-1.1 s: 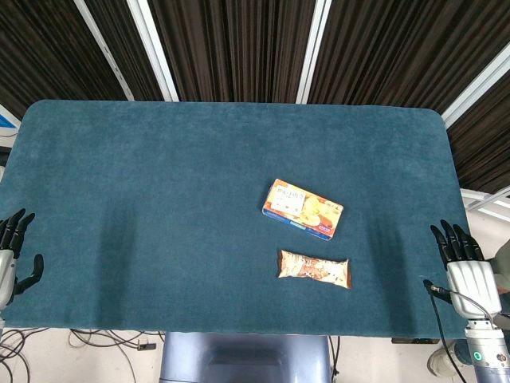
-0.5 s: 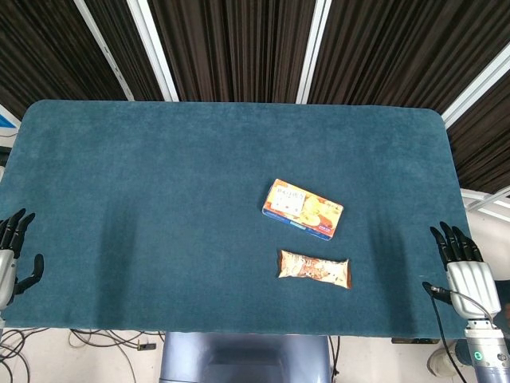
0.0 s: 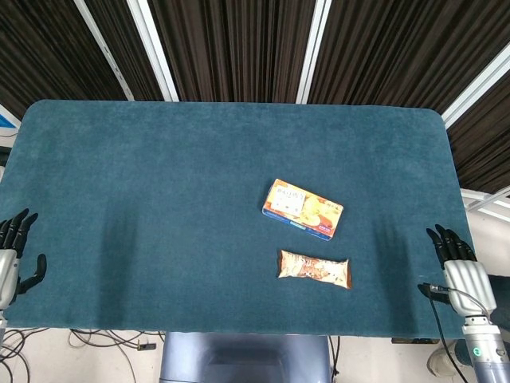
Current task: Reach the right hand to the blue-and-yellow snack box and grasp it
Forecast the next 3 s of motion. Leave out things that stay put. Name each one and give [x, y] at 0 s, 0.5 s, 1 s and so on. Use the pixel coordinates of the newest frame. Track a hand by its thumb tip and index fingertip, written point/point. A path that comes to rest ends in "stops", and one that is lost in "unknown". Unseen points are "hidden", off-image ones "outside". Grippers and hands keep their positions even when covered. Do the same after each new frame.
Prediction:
right robot hand: [420, 286]/[428, 230] [393, 255]/[395, 197] [354, 245]/[356, 190] [321, 240]/[326, 189] [309, 234]/[315, 184] [303, 232]/[306, 183] [295, 228]/[299, 184]

